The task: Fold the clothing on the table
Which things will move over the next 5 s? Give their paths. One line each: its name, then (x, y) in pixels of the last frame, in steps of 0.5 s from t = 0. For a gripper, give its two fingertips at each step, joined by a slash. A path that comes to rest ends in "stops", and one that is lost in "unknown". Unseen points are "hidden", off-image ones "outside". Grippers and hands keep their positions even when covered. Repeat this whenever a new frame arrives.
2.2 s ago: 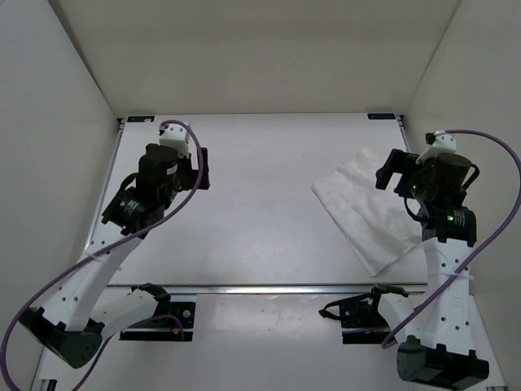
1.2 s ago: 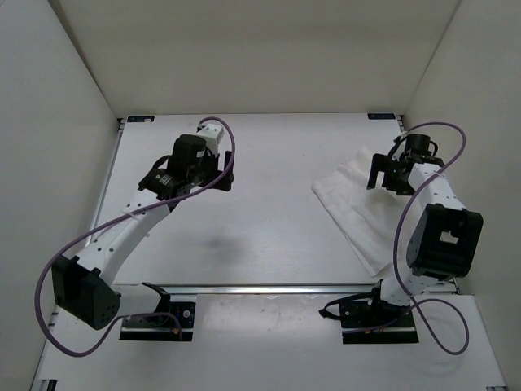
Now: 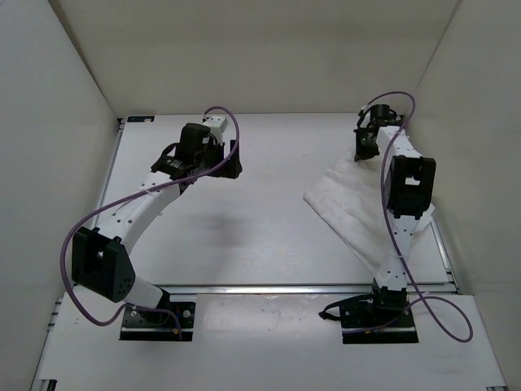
white pleated skirt: (367, 209) (325, 195) (305, 180) (308, 184) (294, 159) (269, 123) (280, 179) (267, 183) (272, 151) (278, 117) (265, 200)
robot's left gripper: (217, 164)/(243, 167) (248, 205)/(269, 209) (253, 202)/(273, 205) (244, 202)/(264, 203) (262, 197)/(262, 197) (211, 78)/(211, 78) (215, 161)/(215, 161) (214, 121)/(214, 121) (227, 120)/(227, 120) (215, 133)/(215, 133) (212, 127)/(212, 127)
robot's right gripper: (355, 161)/(355, 161) (292, 150)/(292, 150) (295, 136)/(295, 136) (296, 143)/(296, 143) (304, 136)/(304, 136) (311, 72)/(311, 72) (307, 161)/(307, 161) (310, 117)/(310, 117) (304, 117)/(304, 117) (315, 147)/(315, 147) (314, 126)/(314, 126)

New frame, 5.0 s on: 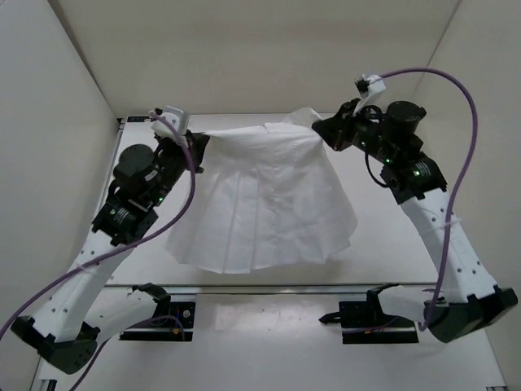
white pleated skirt: (265, 200) (268, 212) (269, 218) (269, 218) (269, 227) (270, 237) (270, 240) (270, 240) (273, 238) (277, 235) (278, 235)
robot's left gripper: (212, 127)/(212, 127) (200, 158)/(227, 160) (204, 177)/(227, 176) (206, 202)/(224, 199) (210, 212)/(213, 212) (203, 194)/(218, 192) (225, 176)/(238, 175) (231, 175)/(231, 175) (224, 173)/(224, 173) (222, 165)/(235, 164) (239, 175)/(246, 175)
robot's right gripper: (314, 126)/(314, 126) (303, 164)/(322, 162) (308, 169)/(319, 167) (310, 187)/(312, 186) (315, 210)/(315, 210) (314, 215)/(326, 215) (304, 175)/(313, 174) (303, 180)/(303, 180) (314, 178)/(314, 178) (311, 168)/(320, 168) (306, 184)/(311, 184)

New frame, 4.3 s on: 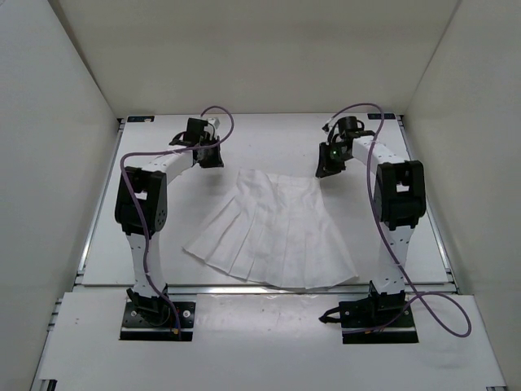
white pleated skirt: (277, 235) (277, 235) (278, 235) (279, 235) (281, 234) (281, 229) (282, 224) (282, 220) (285, 201) (286, 153) (280, 129)
robot's left gripper: (222, 166)/(223, 166) (235, 168)/(248, 168) (241, 176)/(241, 176) (234, 178)/(234, 178) (239, 171)/(255, 173) (247, 177)/(263, 178) (242, 174)/(262, 175) (240, 173)/(254, 172) (248, 171)/(248, 171) (239, 85)/(240, 85) (236, 179)/(237, 180)
robot's right gripper: (317, 176)/(319, 176) (307, 179)/(315, 179) (313, 185)/(313, 185) (323, 188)/(325, 188) (316, 175)/(331, 175) (317, 191)/(329, 191) (316, 180)/(318, 180) (312, 172)/(313, 172) (313, 164)/(313, 164) (323, 97)/(323, 97) (321, 184)/(321, 184)

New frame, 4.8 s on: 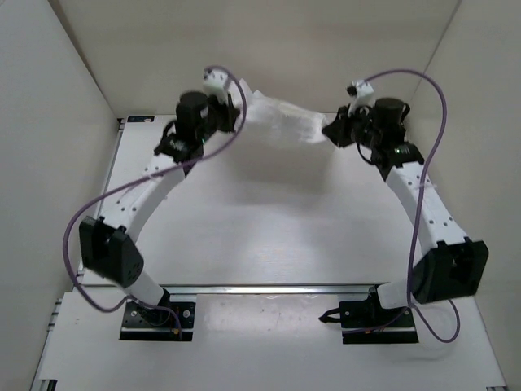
white pleated skirt: (281, 118) (278, 143) (276, 168) (274, 192) (272, 192) (270, 190) (269, 189) (269, 189) (269, 188) (269, 185) (269, 183)
robot's left gripper: (240, 110)/(242, 111) (223, 183)/(224, 183) (228, 189)/(229, 189) (216, 176)/(237, 172) (254, 181)/(254, 181) (242, 204)/(242, 204) (242, 185)/(249, 181) (230, 177)/(230, 177) (222, 190)/(222, 190) (230, 196)/(230, 196) (252, 202)/(252, 202)
robot's right gripper: (324, 131)/(324, 131) (312, 191)/(312, 191) (308, 187)/(308, 187) (313, 164)/(319, 164) (290, 194)/(290, 194) (297, 206)/(297, 206) (304, 184)/(317, 186) (311, 210)/(330, 211) (305, 203)/(323, 204) (306, 198)/(306, 198) (323, 167)/(323, 167)

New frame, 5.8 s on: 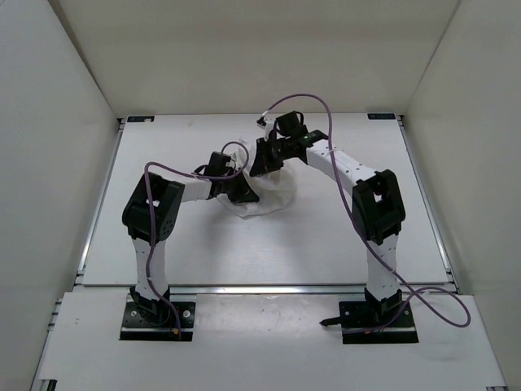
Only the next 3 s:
white pleated skirt: (260, 184) (255, 187) (251, 187) (249, 187) (252, 188) (256, 190) (258, 191)
robot's left gripper: (256, 200)/(256, 200) (251, 202)/(251, 202) (241, 202)/(244, 197) (210, 170)/(218, 162) (246, 179)/(253, 173) (238, 193)/(238, 193) (212, 187)/(224, 183)
robot's right gripper: (251, 176)/(251, 176) (237, 185)/(245, 184) (261, 152)/(261, 152) (254, 198)/(254, 198) (256, 200)/(256, 200) (259, 201)/(259, 201) (266, 185)/(271, 185)

